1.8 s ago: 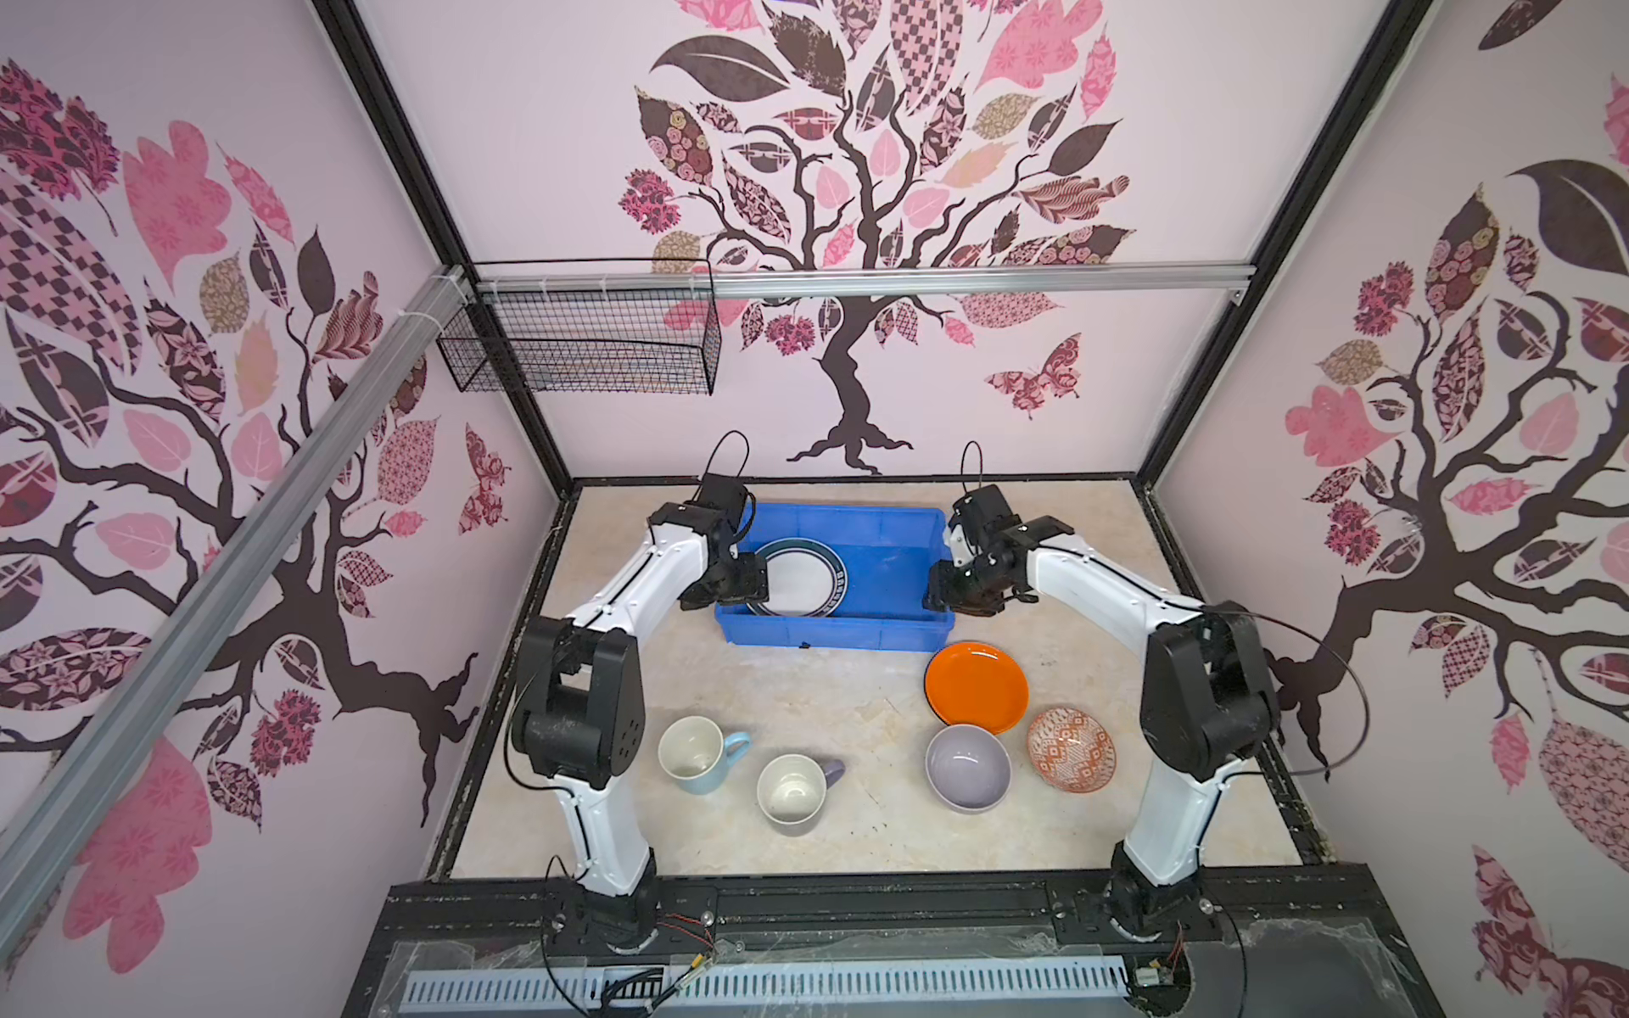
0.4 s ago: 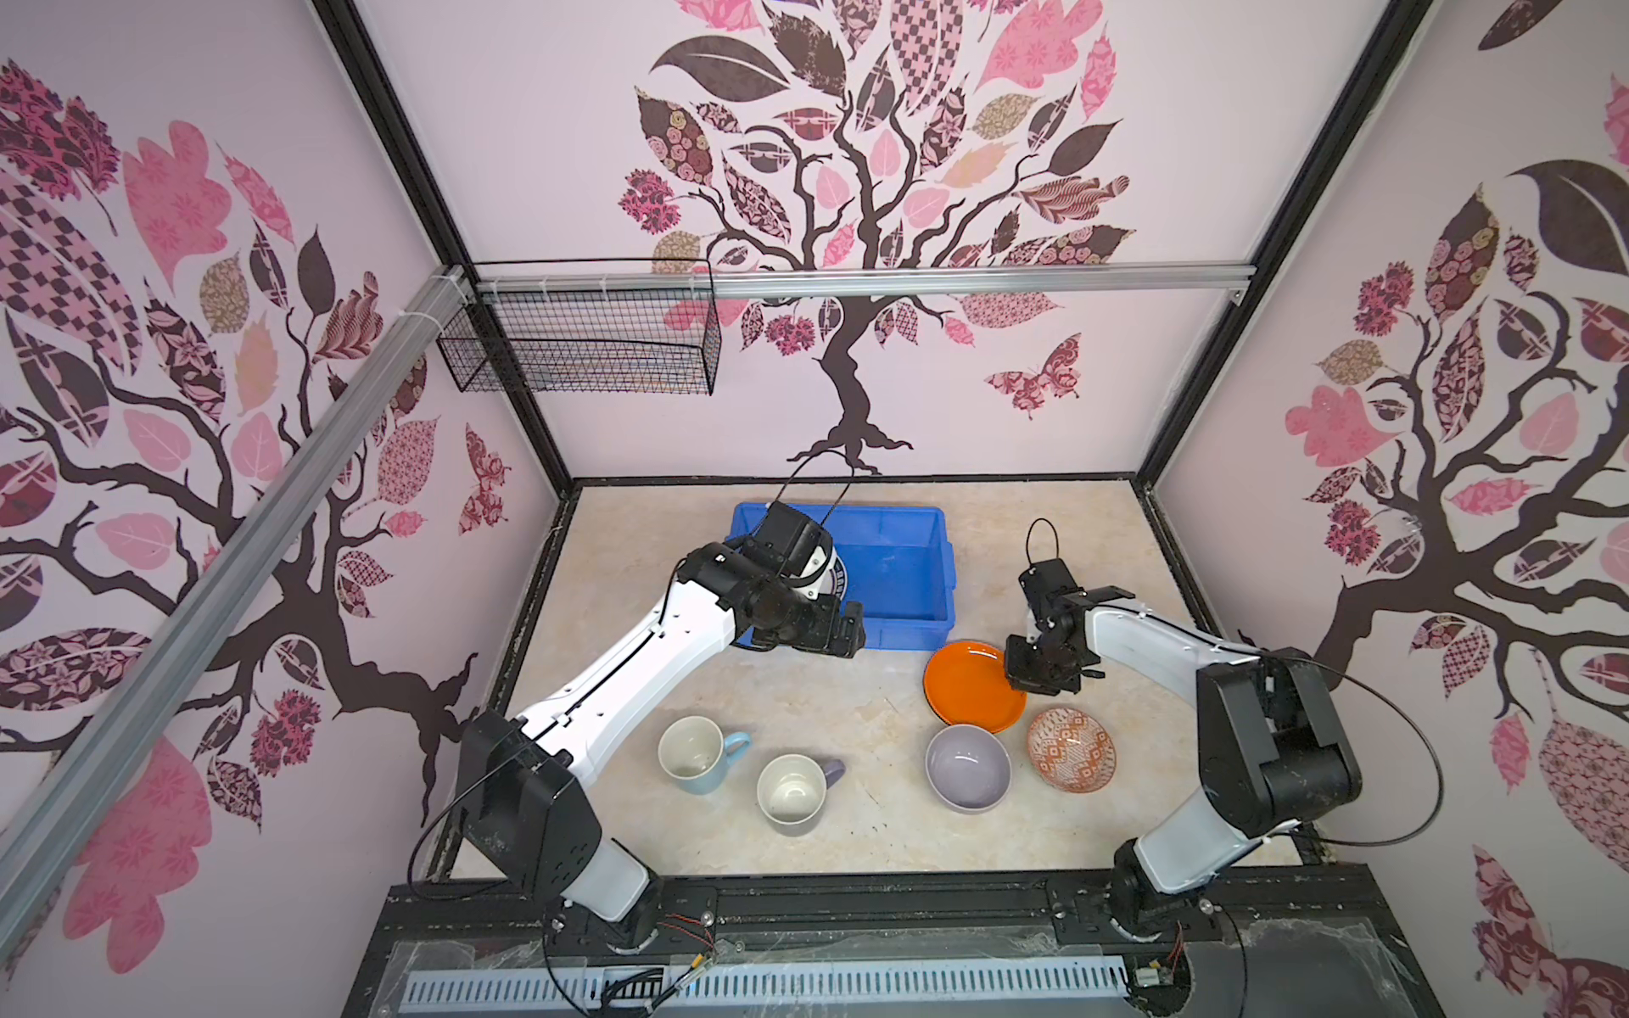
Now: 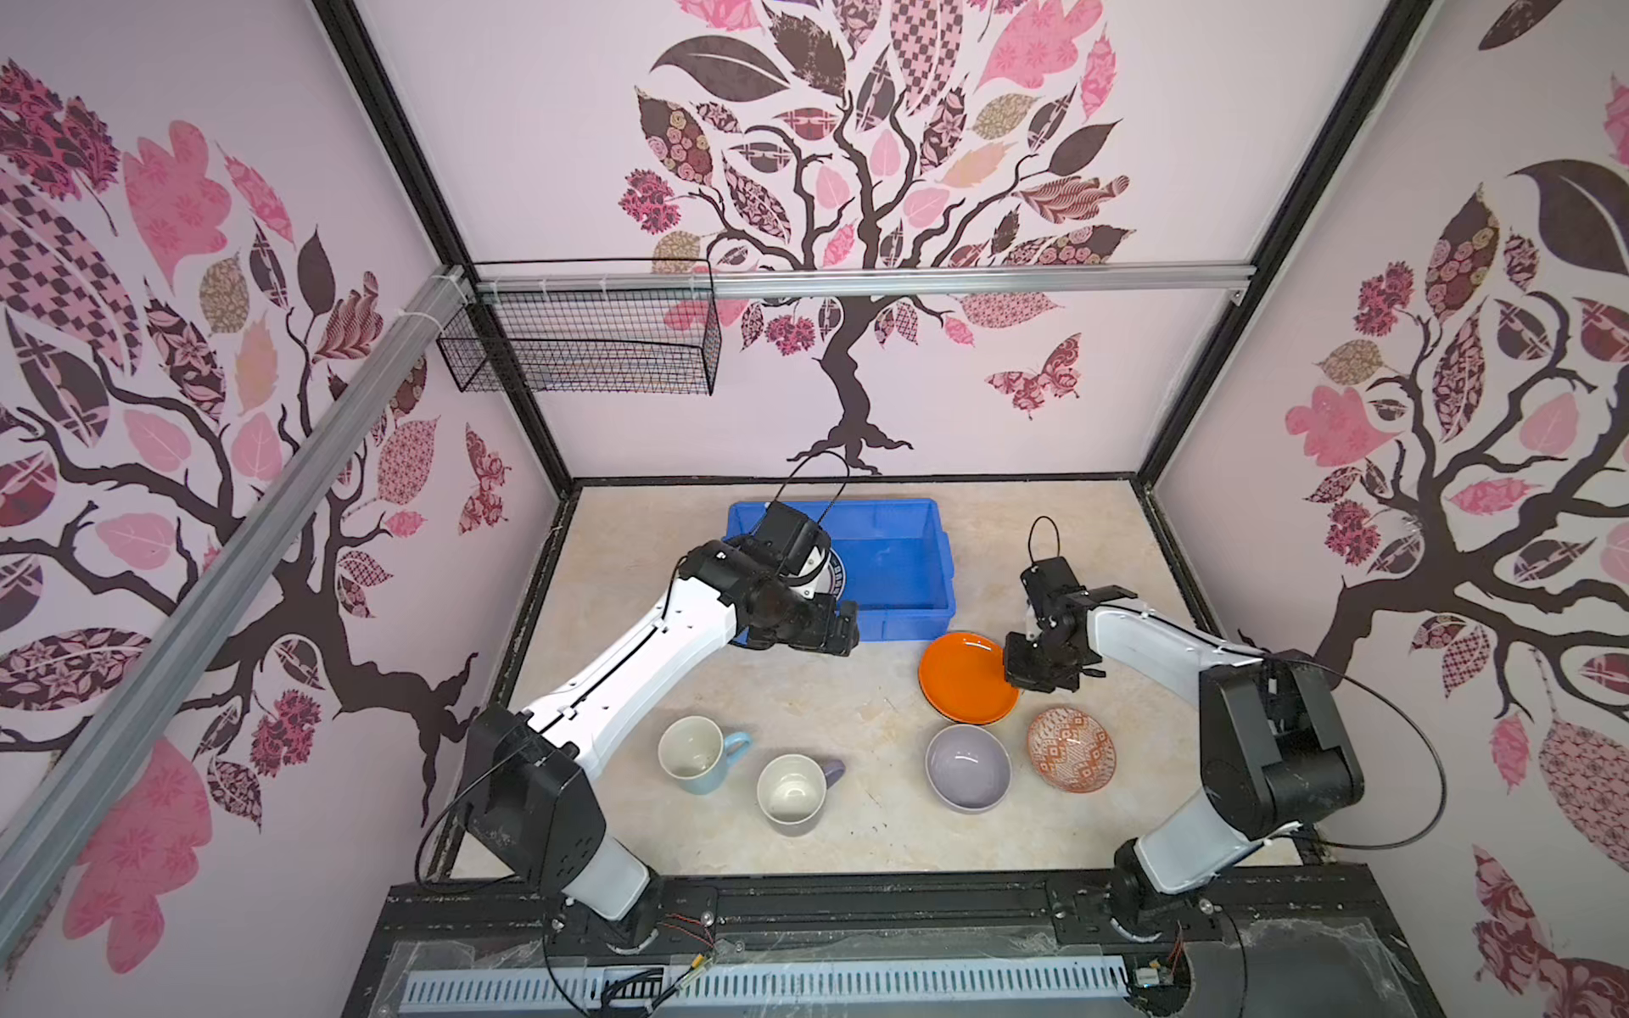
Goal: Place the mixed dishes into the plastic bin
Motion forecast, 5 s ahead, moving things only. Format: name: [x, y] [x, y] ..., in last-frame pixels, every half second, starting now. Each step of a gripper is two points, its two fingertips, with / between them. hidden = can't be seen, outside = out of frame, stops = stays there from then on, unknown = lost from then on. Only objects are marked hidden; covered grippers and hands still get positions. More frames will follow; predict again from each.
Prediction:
blue plastic bin: [840, 570] [840, 570] [840, 570] [840, 570] [840, 570] [839, 570] [837, 570] [844, 569] [864, 566] [877, 565] [878, 565]
white plate with dark rim: [794, 575] [794, 575] [794, 575] [794, 575] [794, 575] [794, 575] [794, 575] [799, 575] [819, 575] [831, 574] [832, 573]
orange plate: [970, 677] [970, 672] [970, 664] [961, 638] [948, 611] [925, 581] [904, 555] [889, 553] [871, 550] [851, 554] [835, 565]
left gripper: [855, 646]/[855, 616] [827, 629]/[827, 596] [825, 629]/[825, 596] [814, 622]/[814, 590] [800, 615]/[800, 582] [780, 609]/[780, 577] [766, 606]/[766, 576] [766, 606]/[766, 579] [788, 606]/[788, 580] [798, 598]/[798, 572] [790, 595]/[790, 566]
right gripper: [1008, 664]/[1010, 677] [1010, 654]/[1013, 667] [1013, 644]/[1016, 657] [1010, 625]/[1012, 636] [1001, 603]/[1003, 613] [976, 574]/[978, 585] [951, 550]/[954, 560] [934, 548]/[936, 558] [914, 544]/[917, 554] [893, 546]/[895, 556] [875, 554]/[878, 564]

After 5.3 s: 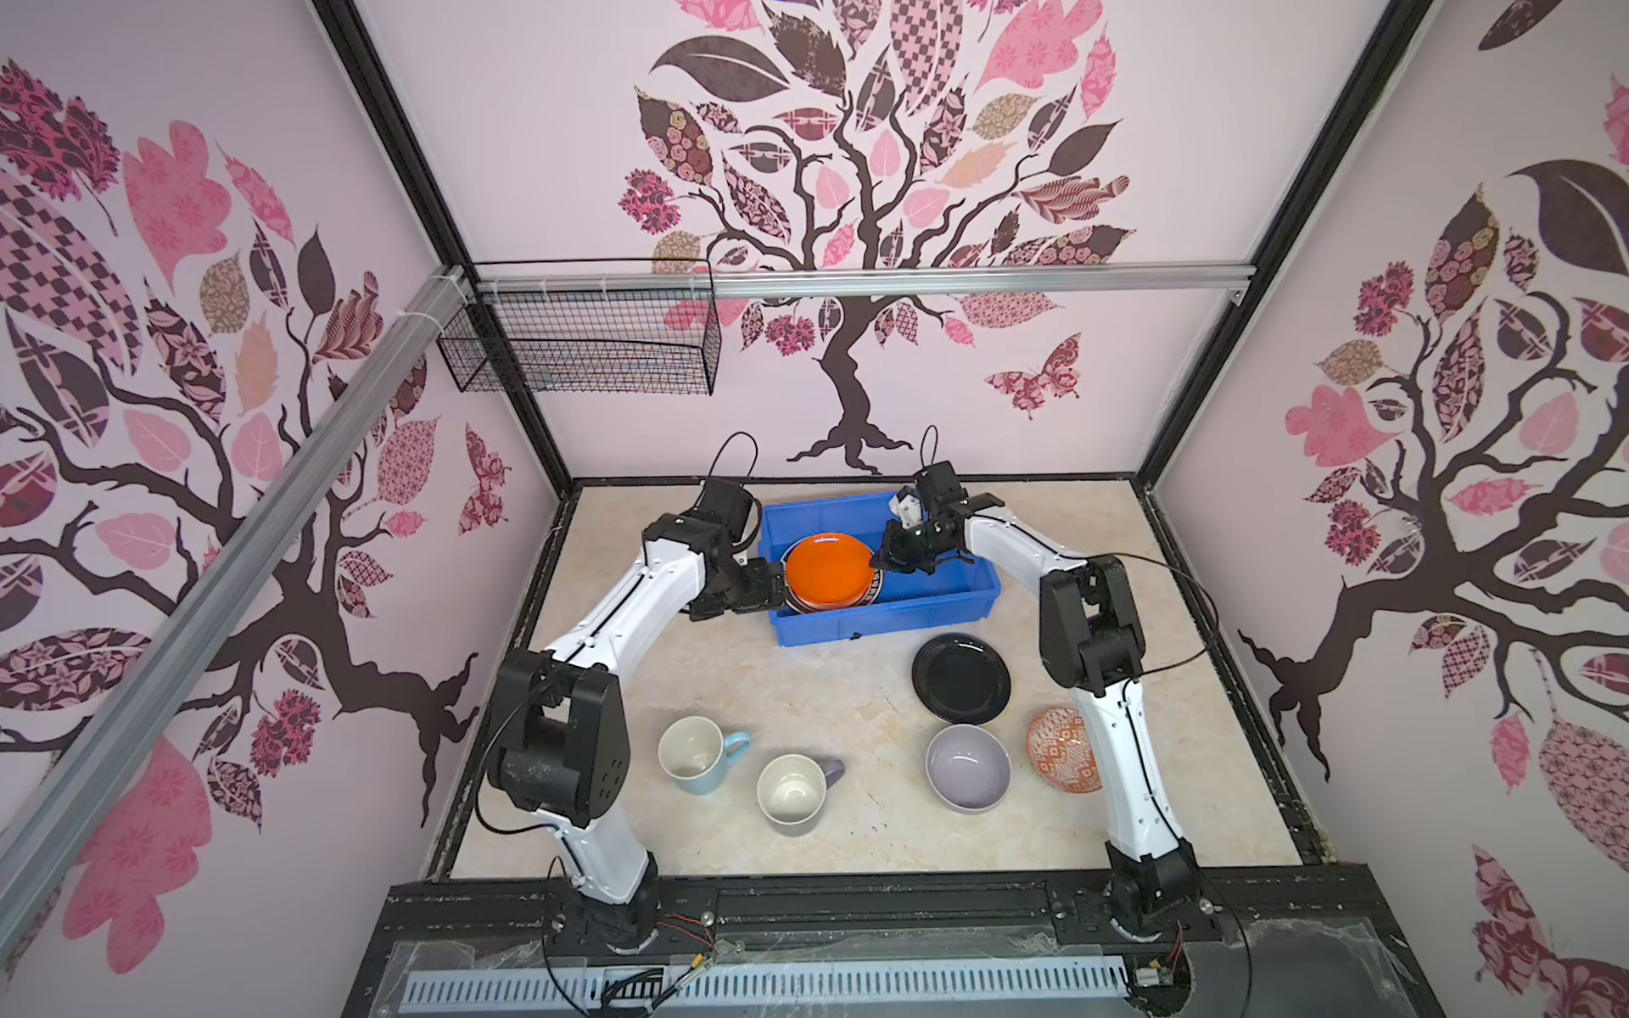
left gripper: [781, 603]/[781, 573] [776, 601]/[776, 570] [830, 636]/[830, 603] [883, 689]/[893, 652] [898, 698]/[911, 659] stops
right gripper: [871, 557]/[873, 568] [873, 547]/[881, 565] [972, 557]/[982, 573] [1000, 632]/[1006, 651] [1003, 656]/[1008, 676] [998, 659]/[1003, 675] [1000, 657]/[1005, 672] [1006, 657]/[1009, 674] [1005, 660]/[1009, 676] [1001, 653]/[1005, 666] [997, 651]/[1001, 664]

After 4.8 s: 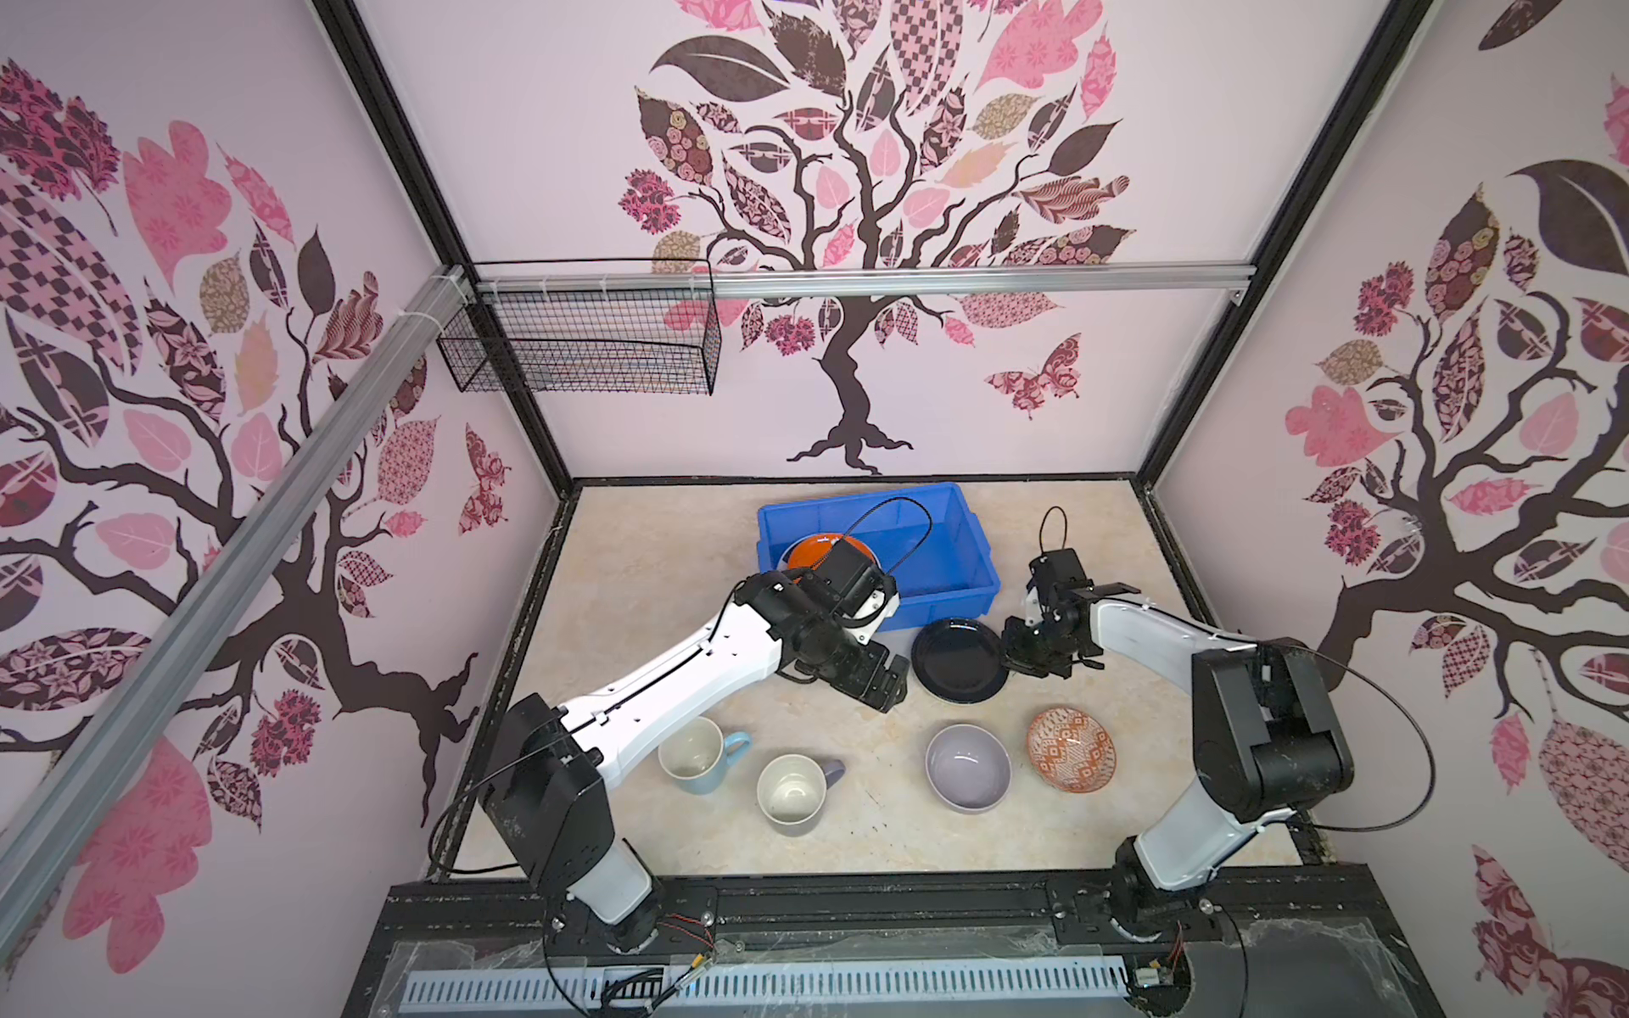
black plate: [960, 659] [953, 670] [945, 680] [940, 686] [942, 687] [942, 686] [942, 679] stops

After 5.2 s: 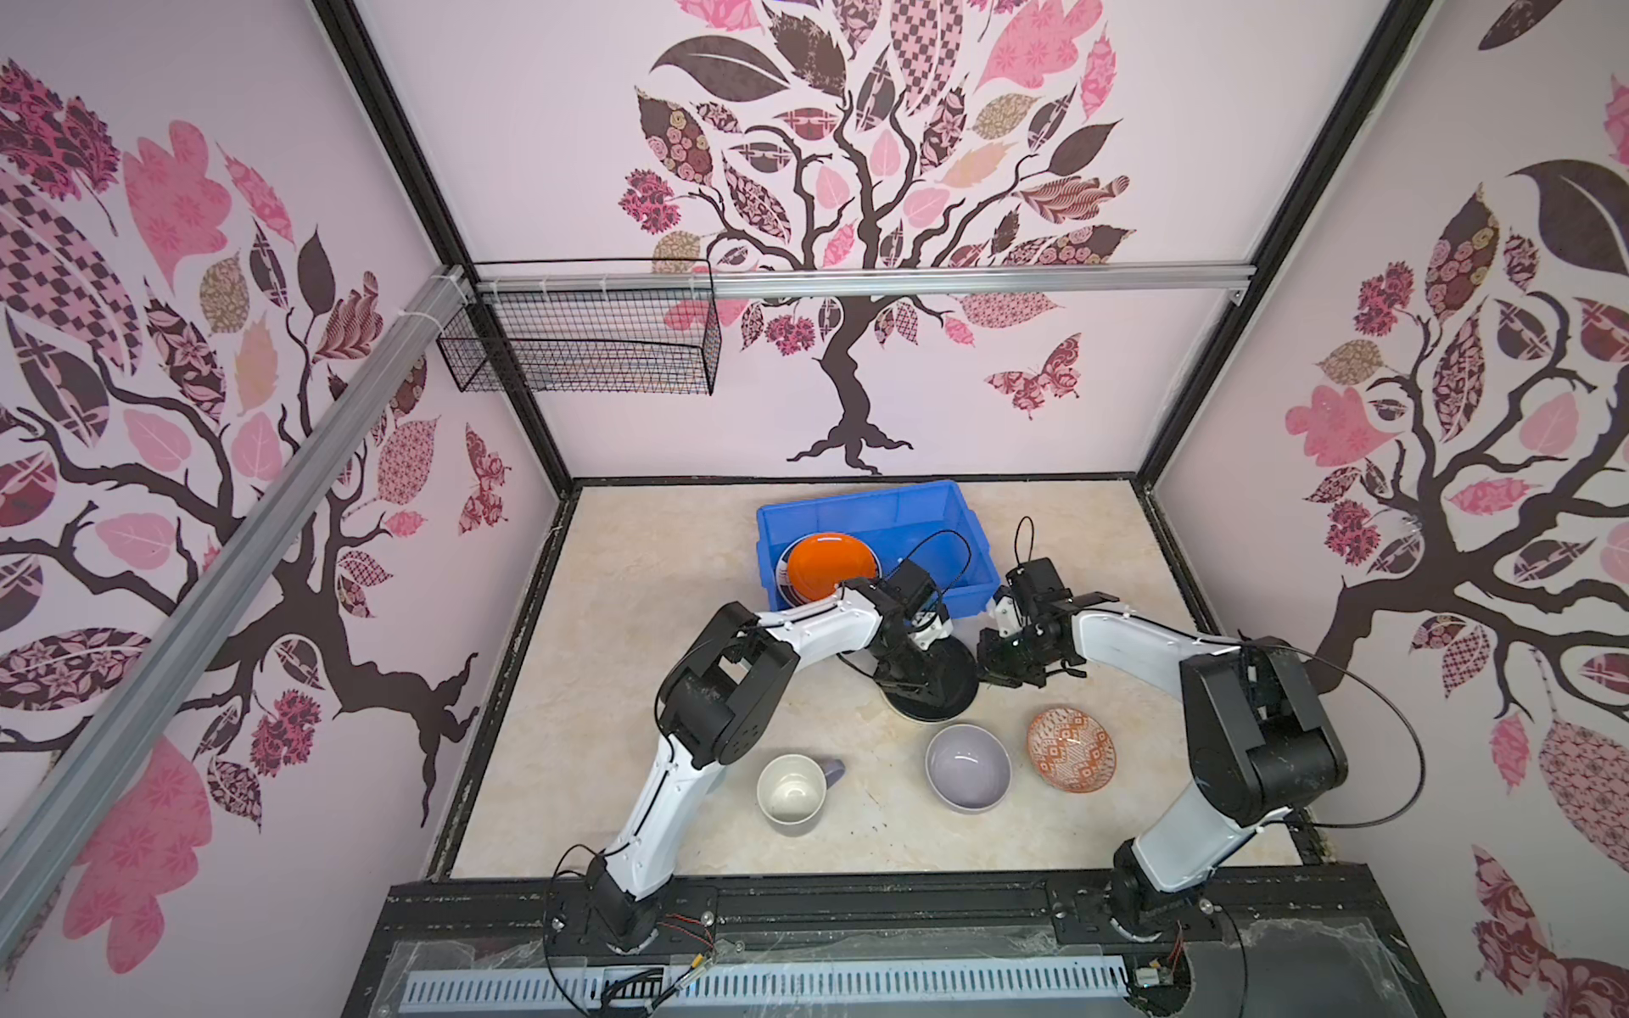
black plate: [929, 677] [942, 667] [935, 643] [923, 610] [890, 541] [847, 528] [832, 555] [830, 568] stops
left gripper: [926, 687]/[939, 667] [899, 667]/[911, 636] [855, 647]/[863, 614] [817, 629]/[821, 593] [803, 619]/[805, 581] [773, 605]/[776, 568] [772, 603]/[774, 568] [774, 603]/[776, 568] [776, 603]/[779, 568] [799, 611]/[799, 578] [820, 653]/[820, 620]
right gripper: [975, 664]/[980, 677] [985, 654]/[990, 664] [984, 633]/[987, 643] [975, 603]/[978, 613] [939, 536]/[942, 546] [892, 521]/[895, 531] [878, 542]/[880, 552] [876, 552]/[878, 562] [871, 542]/[881, 562] [937, 560]/[949, 575] [973, 658]/[978, 675]

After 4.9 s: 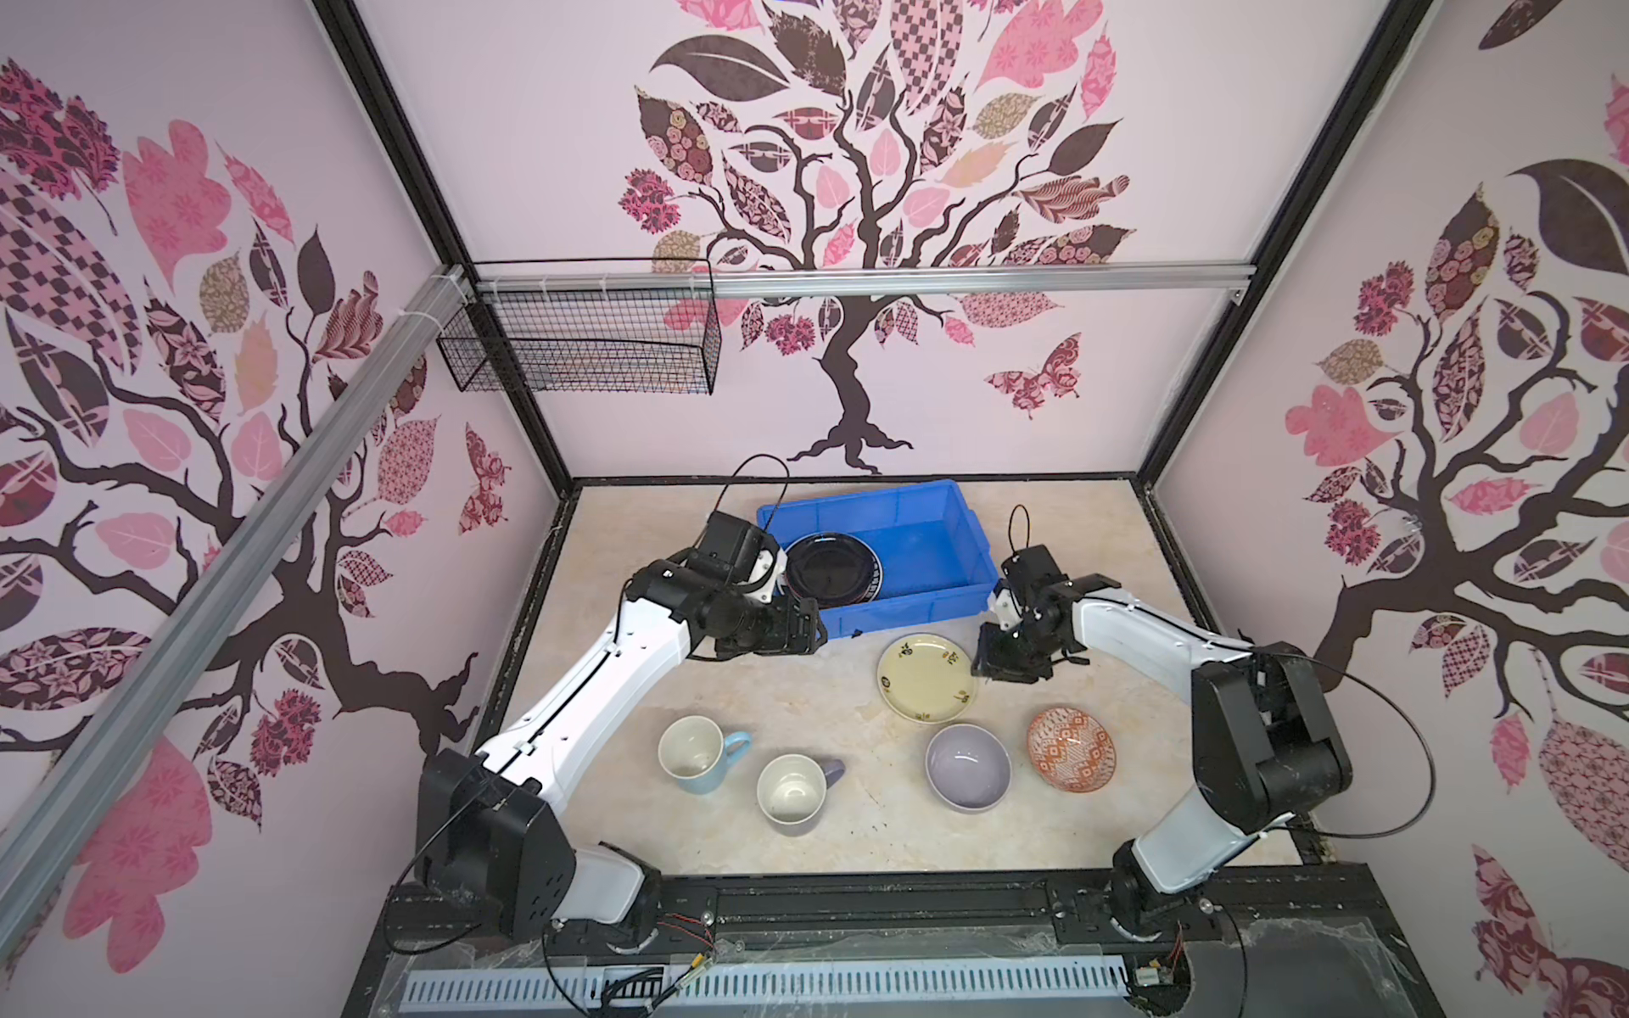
cream patterned plate: [926, 677] [926, 677] [918, 671] [911, 621] [904, 560] [865, 558] [836, 561] stops
left gripper: [822, 646]/[822, 613] [812, 680]/[812, 644] [810, 680]/[810, 644] [804, 648]/[804, 612] [797, 608]/[797, 573] [792, 605]/[792, 571] [790, 603]/[790, 570] [792, 603]/[792, 570] [792, 603]/[792, 570] [803, 618]/[803, 585] [818, 638]/[818, 604]
right gripper: [975, 657]/[980, 674] [967, 664]/[970, 680] [961, 662]/[963, 675] [955, 614]/[958, 626] [949, 555]/[952, 565] [910, 549]/[912, 559] [877, 550]/[879, 560] [867, 549]/[874, 563] [863, 549]/[873, 567] [905, 568]/[915, 585] [958, 590]/[969, 608]

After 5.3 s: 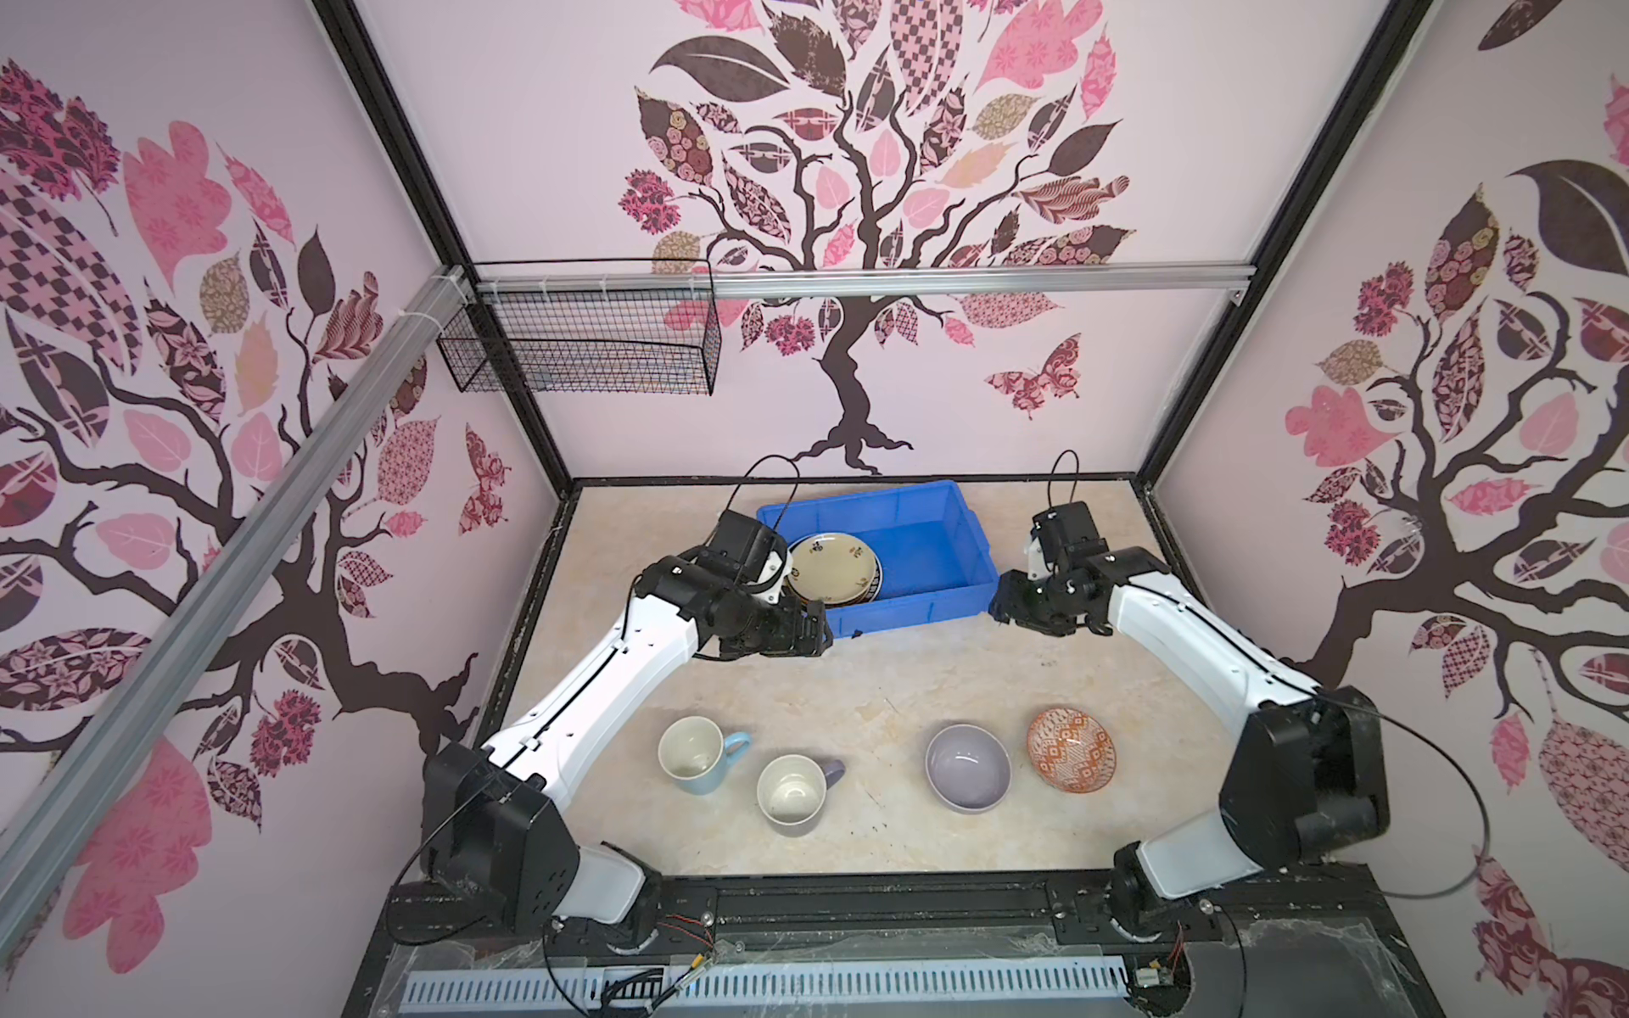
blue plastic bin: [876, 560] [876, 558] [873, 553] [871, 548] [874, 552] [878, 557] [888, 582] [893, 596] stops
left gripper: [827, 649]/[827, 616] [818, 648]/[818, 615] [814, 646]/[814, 612] [813, 643]/[813, 608] [808, 627]/[808, 593] [803, 611]/[803, 578] [803, 610]/[803, 581] [781, 646]/[779, 612] [749, 705]/[744, 664] [740, 752]/[738, 710] [736, 766]/[733, 725]
right gripper: [990, 603]/[1000, 621] [972, 565]/[986, 578] [968, 565]/[982, 575] [970, 577]/[983, 587] [971, 573]/[985, 580] [972, 568]/[987, 574] [987, 595]/[1002, 598] [969, 610]/[984, 621] [930, 624]/[945, 648] [917, 672]/[933, 697] [919, 672]/[934, 697]

